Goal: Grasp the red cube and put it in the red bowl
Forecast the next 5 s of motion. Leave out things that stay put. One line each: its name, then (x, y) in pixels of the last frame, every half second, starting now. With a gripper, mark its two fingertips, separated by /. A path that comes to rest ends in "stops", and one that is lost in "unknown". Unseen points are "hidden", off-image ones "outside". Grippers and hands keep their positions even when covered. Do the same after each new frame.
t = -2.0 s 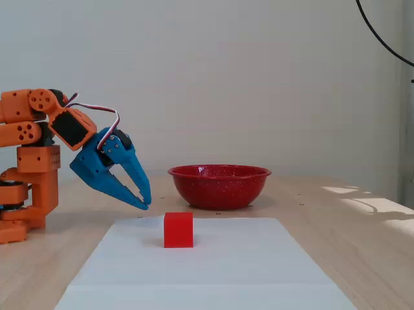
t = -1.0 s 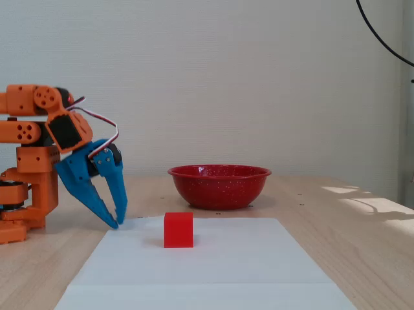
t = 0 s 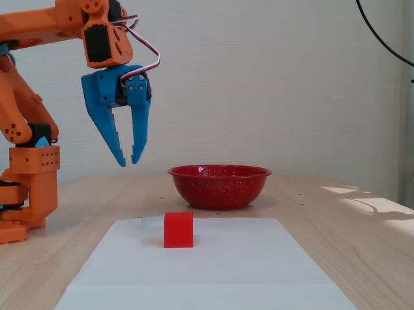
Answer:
red cube: (179, 230) (179, 230) (179, 230) (179, 230) (179, 230) (179, 230) (179, 230) (179, 230) (180, 229) (190, 184) (211, 141)
blue robot gripper: (124, 165)/(134, 163) (123, 185)/(188, 176) (132, 196)/(226, 170) (138, 213)/(233, 191) (140, 231)/(234, 213) (151, 233)/(245, 213) (154, 239)/(241, 226) (160, 240)/(214, 242) (162, 238)/(196, 242) (173, 192)/(207, 197) (196, 153)/(227, 150)

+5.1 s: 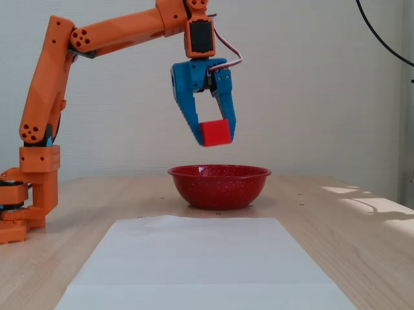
blue robot gripper: (201, 145)/(232, 141) (200, 154)/(233, 144) (198, 163)/(234, 147) (197, 147)/(217, 136) (191, 134)/(195, 131) (180, 151)/(184, 147) (169, 169)/(172, 163) (173, 172)/(175, 166) (160, 193)/(161, 187) (146, 209)/(149, 204) (146, 209)/(148, 205)

